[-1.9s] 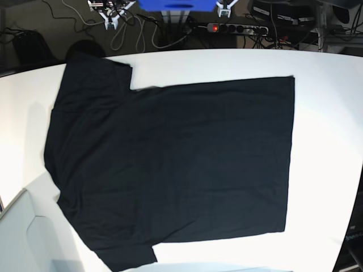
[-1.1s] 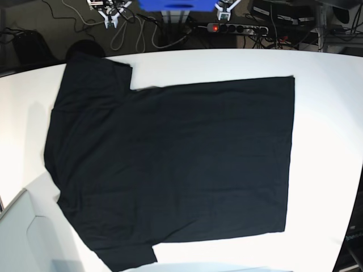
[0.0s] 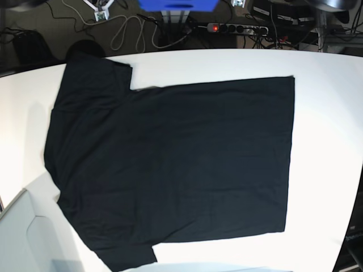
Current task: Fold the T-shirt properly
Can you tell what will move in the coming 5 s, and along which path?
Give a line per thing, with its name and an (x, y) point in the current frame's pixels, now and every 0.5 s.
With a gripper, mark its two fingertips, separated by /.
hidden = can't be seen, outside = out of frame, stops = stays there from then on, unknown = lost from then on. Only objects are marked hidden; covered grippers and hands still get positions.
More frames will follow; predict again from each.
black T-shirt: (163, 160) (163, 160) (163, 160) (163, 160) (163, 160) (163, 160) (163, 160) (163, 160) (163, 160) (166, 158) (171, 155)
robot's left gripper: outside (260, 10)/(260, 10) (299, 44)/(288, 45) (326, 69)/(312, 75) (311, 74)/(298, 80) (301, 79)/(292, 83) (296, 80)/(295, 80) (296, 79)/(295, 80) (296, 79)/(295, 79) (297, 78)/(296, 78) (306, 77)/(305, 77)
robot's right gripper: (105, 4)/(104, 4) (97, 15)/(96, 15) (85, 50)/(74, 52) (81, 74)/(62, 76) (80, 74)/(61, 77) (80, 74)/(61, 77) (64, 85)/(41, 86) (69, 85)/(48, 86) (72, 84)/(52, 86) (69, 83)/(68, 84) (57, 86)/(56, 86)

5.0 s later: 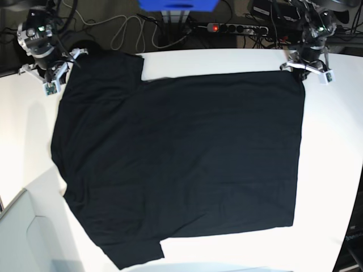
black T-shirt: (171, 155) (171, 155) (171, 155) (171, 155) (171, 155) (168, 145) (168, 143) (171, 157) (172, 168) stops
robot's left gripper: (306, 77)/(305, 77) (306, 76)/(305, 77) (306, 76)/(305, 76) (306, 76)/(305, 76) (310, 87)/(310, 87) (317, 75)/(317, 75) (320, 68)/(319, 68) (324, 99)/(323, 100) (327, 122)/(326, 122) (323, 126)/(323, 127) (319, 132)/(318, 132)
robot's right gripper: (57, 86)/(56, 86) (81, 76)/(64, 79) (83, 79)/(66, 81) (75, 81)/(74, 82) (69, 91)/(68, 91) (56, 76)/(55, 77) (56, 78)/(55, 78) (53, 114)/(52, 115) (61, 150)/(60, 151) (70, 168)/(69, 169) (70, 173)/(69, 173)

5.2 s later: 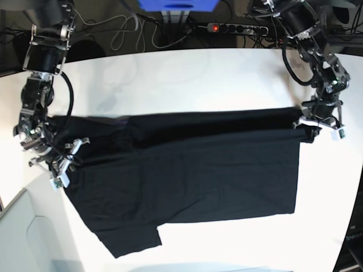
black T-shirt: (171, 171) (171, 171) (171, 171) (171, 171) (172, 171) (173, 171) (172, 165) (170, 171) (171, 168) (173, 147) (174, 128)
robot's left gripper: (319, 134)/(318, 134) (333, 135)/(318, 143) (316, 109)/(302, 117) (308, 114)/(307, 115) (310, 113)/(309, 114) (310, 113)/(309, 113) (319, 112)/(318, 112) (326, 127)/(325, 127) (325, 122)/(324, 122) (324, 94)/(323, 95) (319, 65)/(318, 65)
robot's right gripper: (70, 172)/(69, 172) (78, 163)/(60, 168) (78, 150)/(59, 157) (44, 148)/(26, 150) (52, 129)/(35, 129) (56, 128)/(50, 129) (38, 141)/(37, 141) (31, 155)/(30, 155) (31, 155)/(30, 155) (41, 114)/(39, 115) (44, 85)/(43, 85)

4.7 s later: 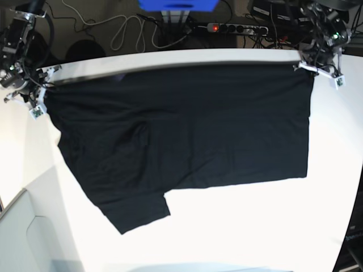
black T-shirt: (175, 134) (174, 124) (172, 121) stops
robot's left gripper: (319, 75)/(318, 75) (319, 65)/(318, 65) (325, 63)/(313, 68) (348, 87)/(336, 94) (348, 123)/(336, 131) (332, 157)/(320, 164) (325, 155)/(313, 161) (320, 161)/(308, 166) (310, 162)/(297, 166) (305, 162)/(304, 162) (309, 169)/(308, 170)
robot's right gripper: (42, 99)/(41, 100) (41, 82)/(40, 83) (40, 88)/(18, 95) (37, 97)/(14, 105) (61, 143)/(38, 150) (90, 182)/(70, 187) (88, 186)/(68, 185) (84, 183)/(74, 182) (80, 180)/(79, 180) (80, 180)/(79, 180) (75, 178)/(74, 178)

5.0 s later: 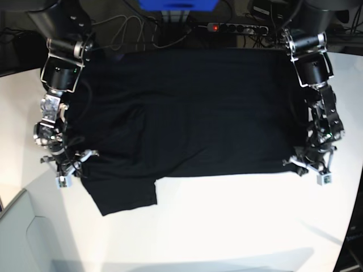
black T-shirt: (172, 120) (173, 114) (175, 97) (172, 93) (171, 92) (170, 92) (170, 92) (170, 91) (171, 91) (173, 89) (175, 88)
robot's left gripper: (309, 169)/(308, 170) (312, 151)/(311, 151) (325, 131)/(324, 131) (319, 111)/(318, 112) (314, 105)/(314, 105) (314, 107)/(313, 107) (320, 103)/(307, 107) (320, 100)/(307, 105) stops
robot's right gripper: (75, 178)/(74, 178) (63, 172)/(62, 172) (61, 149)/(59, 149) (58, 131)/(57, 131) (58, 126)/(57, 126) (58, 121)/(54, 121) (64, 138)/(40, 142) (98, 155)/(78, 157) (86, 150)/(85, 150) (69, 147)/(68, 147) (72, 107)/(71, 107)

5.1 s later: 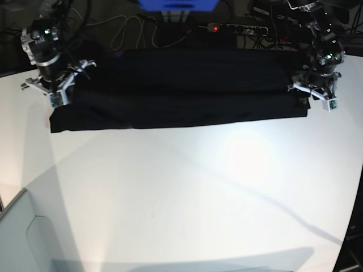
black T-shirt: (175, 88) (175, 88) (175, 88) (175, 88) (174, 89) (174, 90) (178, 92) (172, 94) (158, 96) (150, 97) (147, 97)
robot's left gripper: (320, 99)/(308, 103) (320, 98)/(307, 103) (321, 100)/(308, 104) (334, 98)/(321, 102) (321, 87)/(309, 93) (316, 82)/(306, 88) (312, 84)/(310, 85) (320, 113)/(318, 114) (235, 118)/(233, 118) (194, 116)/(192, 116) (173, 115)/(171, 115)
robot's right gripper: (62, 106)/(61, 107) (55, 107)/(53, 107) (65, 102)/(41, 105) (82, 92)/(58, 97) (86, 92)/(63, 96) (86, 92)/(64, 96) (86, 92)/(64, 96) (94, 98)/(71, 102) (102, 99)/(80, 104) stops

